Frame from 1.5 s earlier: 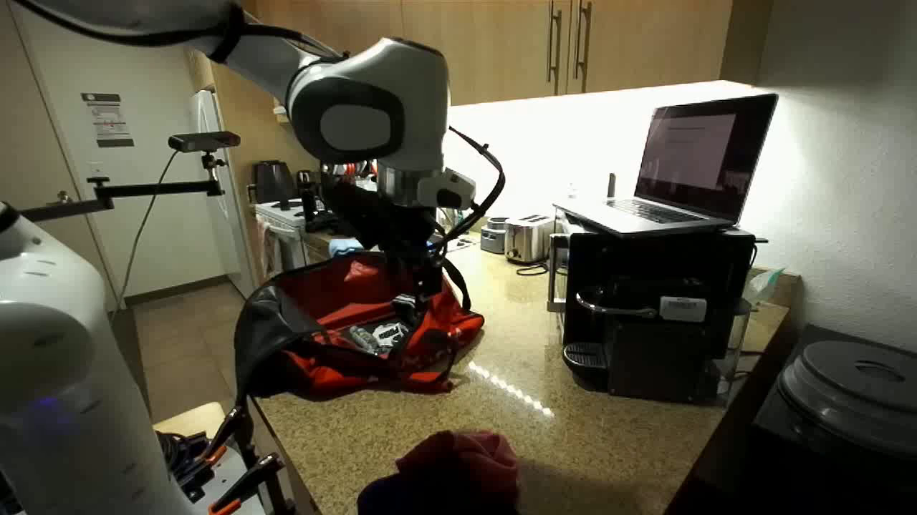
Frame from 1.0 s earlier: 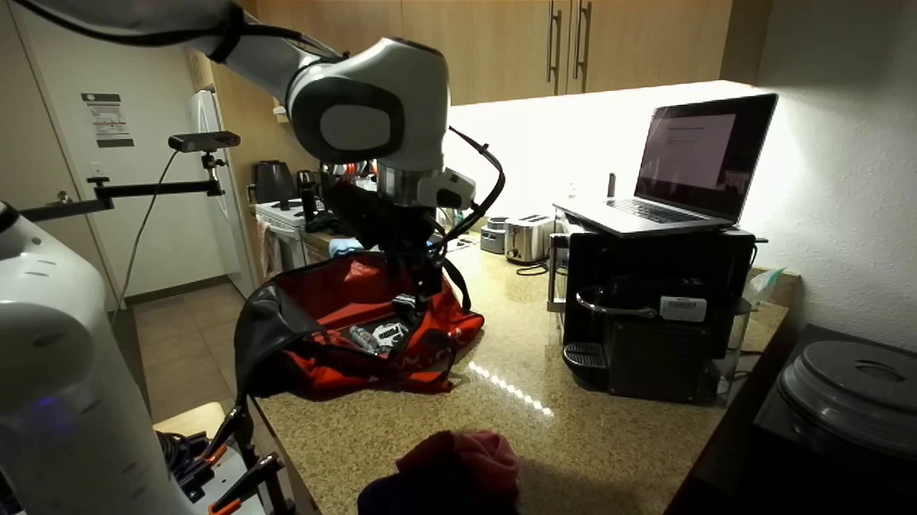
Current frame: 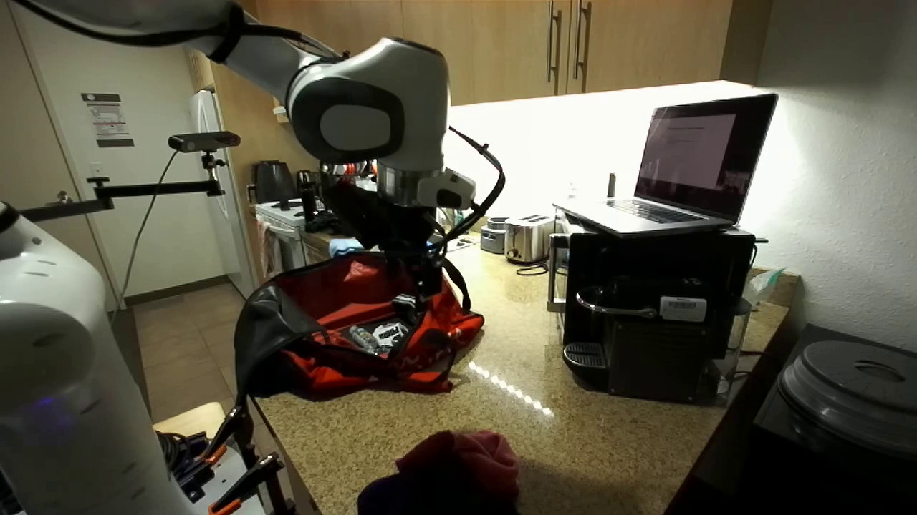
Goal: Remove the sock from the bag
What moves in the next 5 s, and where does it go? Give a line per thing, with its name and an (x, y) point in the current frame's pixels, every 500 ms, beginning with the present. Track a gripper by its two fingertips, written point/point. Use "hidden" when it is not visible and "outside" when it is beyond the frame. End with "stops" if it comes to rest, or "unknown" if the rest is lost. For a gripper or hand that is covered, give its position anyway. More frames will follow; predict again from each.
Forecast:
gripper: (420, 309)/(394, 281) (420, 309)/(395, 280) (428, 309)/(401, 284) (439, 310)/(411, 289) (445, 309)/(421, 291) (447, 310)/(428, 297) (435, 302)/(419, 290) (419, 304)/(401, 293) (409, 307)/(391, 297) stops

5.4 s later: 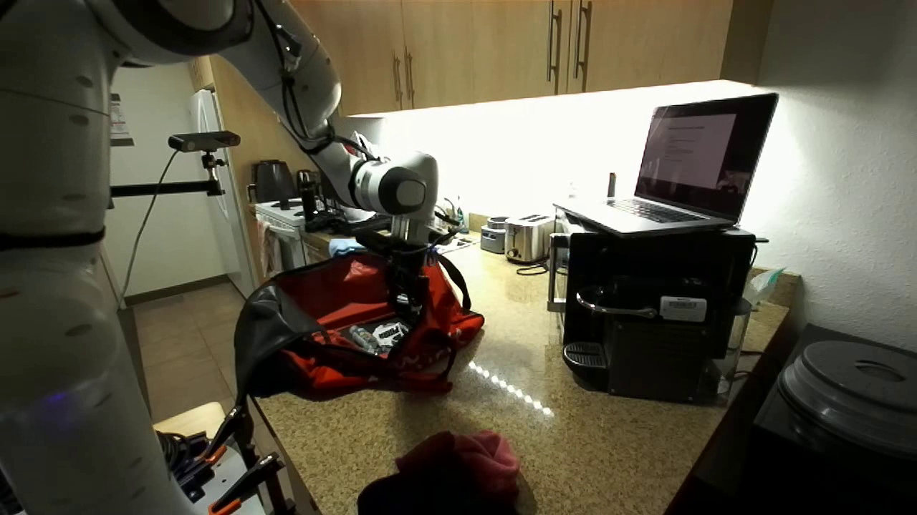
gripper: (411, 320)/(392, 308) (409, 327)/(394, 311) (409, 332)/(395, 315) (404, 337)/(391, 320) (400, 341)/(387, 324) (394, 346)/(380, 329) (393, 351)/(377, 333) (390, 353)/(380, 342) (386, 349)/(385, 347) (389, 345)/(388, 343) (393, 334)/(392, 333)

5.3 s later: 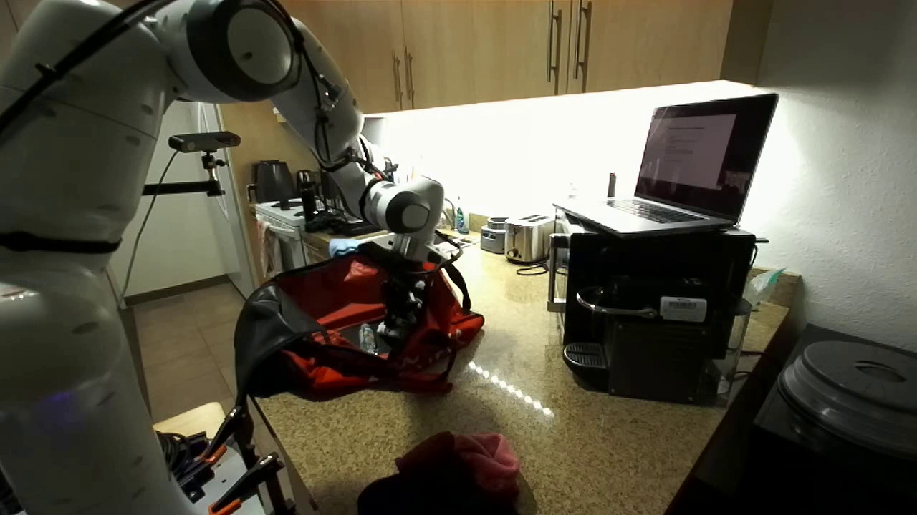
gripper: (390, 328)/(389, 327) (383, 306)/(381, 305) (380, 289)/(378, 288) (385, 282)/(383, 281) (380, 305)/(370, 299) (386, 305)/(368, 294) (391, 312)/(368, 299) (396, 319)/(371, 306) (403, 331)/(378, 317) (413, 343)/(388, 328) (411, 349)/(389, 332)

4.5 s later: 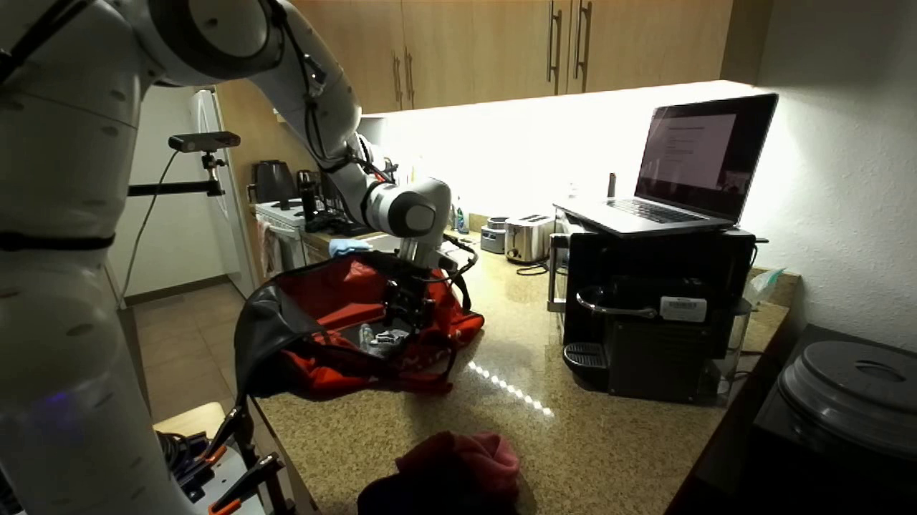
gripper: (412, 342)/(388, 327) (412, 349)/(390, 332) (405, 354)/(387, 334) (402, 354)/(386, 335) (390, 337)/(377, 319) (383, 327)/(369, 310) (383, 331)/(365, 314) (386, 336)/(364, 318) (395, 339)/(369, 325) (401, 341)/(377, 327) (400, 343)/(377, 327)

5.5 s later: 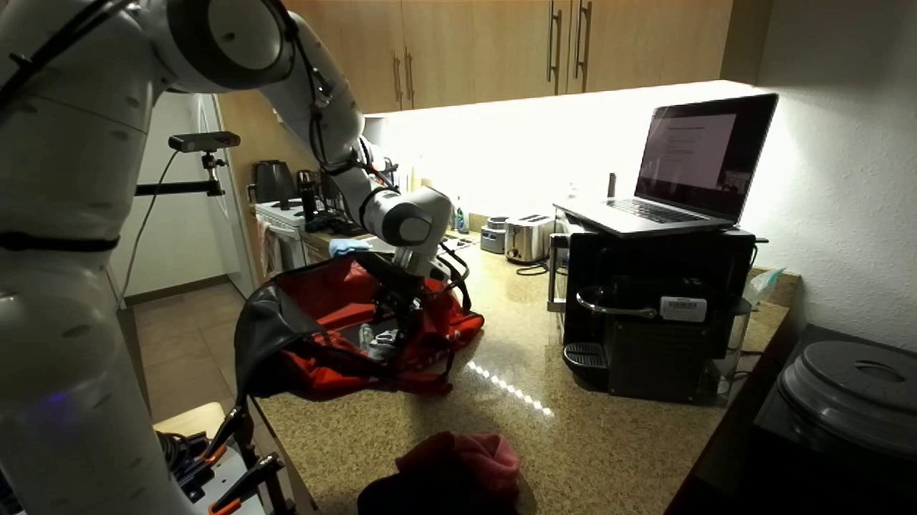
grey and white sock: (385, 343) (384, 345) (384, 340) (383, 335) (384, 328) (399, 308) (413, 293) (426, 293) (439, 293) (453, 292) (470, 290)
gripper: (396, 345)/(376, 326) (390, 350)/(371, 331) (383, 352)/(372, 342) (380, 346)/(379, 345) (384, 313)/(383, 312) (395, 286)/(393, 285) (422, 280)/(421, 279) (441, 283)/(441, 281) (442, 281)/(442, 280) (434, 269)/(434, 268) (436, 262)/(436, 260)

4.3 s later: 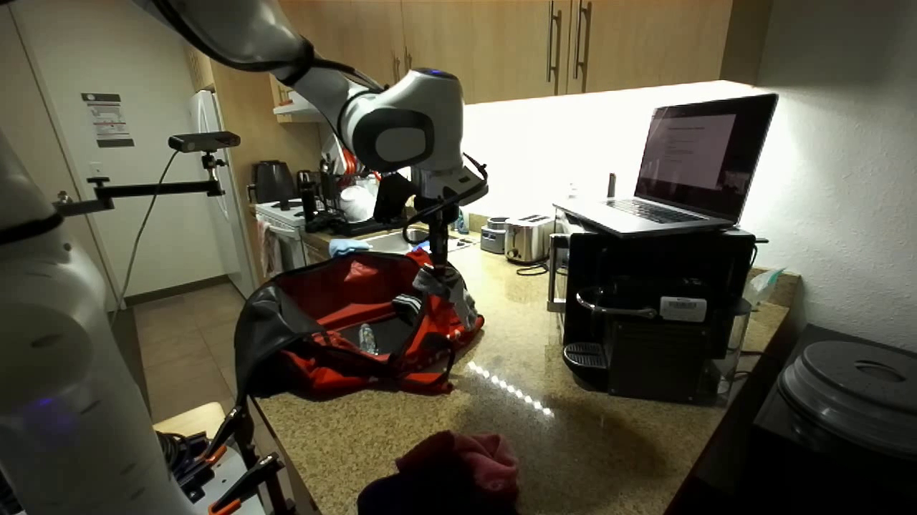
grey and white sock: (446, 293) (463, 291) (480, 289) (492, 290) (490, 293) (483, 293) (480, 290) (476, 287) (476, 286) (481, 286) (496, 283)
gripper: (439, 275)/(439, 274) (432, 265)/(432, 263) (453, 262)/(453, 260) (486, 270)/(487, 269) (478, 275)/(478, 274) (472, 277)/(472, 276) (468, 273)/(468, 272) (468, 268)/(468, 268) (469, 267)/(468, 266) (469, 267)/(469, 267) (487, 265)/(487, 264)

